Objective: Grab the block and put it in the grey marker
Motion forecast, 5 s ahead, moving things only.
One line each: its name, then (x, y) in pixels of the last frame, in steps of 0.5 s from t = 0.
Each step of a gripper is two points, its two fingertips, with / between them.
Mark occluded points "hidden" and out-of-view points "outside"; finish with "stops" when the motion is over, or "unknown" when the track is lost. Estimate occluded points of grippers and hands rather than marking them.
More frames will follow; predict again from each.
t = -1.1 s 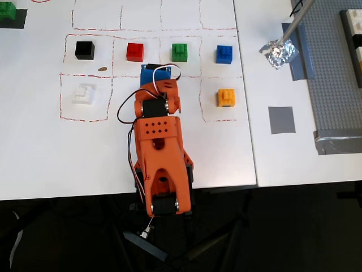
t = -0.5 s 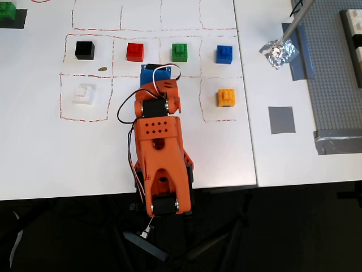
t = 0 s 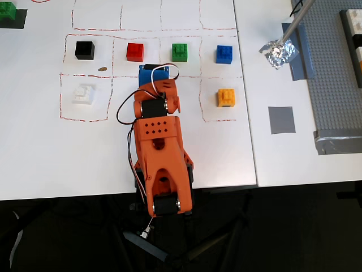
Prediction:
gripper: (149, 70)/(149, 70) (149, 70)/(149, 70) (145, 71)/(145, 71) (112, 41)/(112, 41) (87, 43)/(88, 42) (89, 56)/(92, 34) (94, 64)/(97, 40) (92, 62)/(95, 41) (94, 64)/(96, 51) (88, 56)/(91, 42) (96, 33)/(106, 19)

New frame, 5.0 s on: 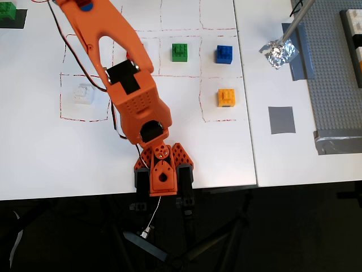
gripper: (91, 34)/(100, 20) (169, 53)/(185, 44) (235, 111)/(252, 107) (272, 118)/(287, 117) (275, 126)/(290, 126) (279, 125)/(294, 126) (277, 126)/(305, 127) (266, 120)/(279, 120) (219, 97)/(219, 97) (177, 60)/(177, 60) (158, 63)/(158, 63)

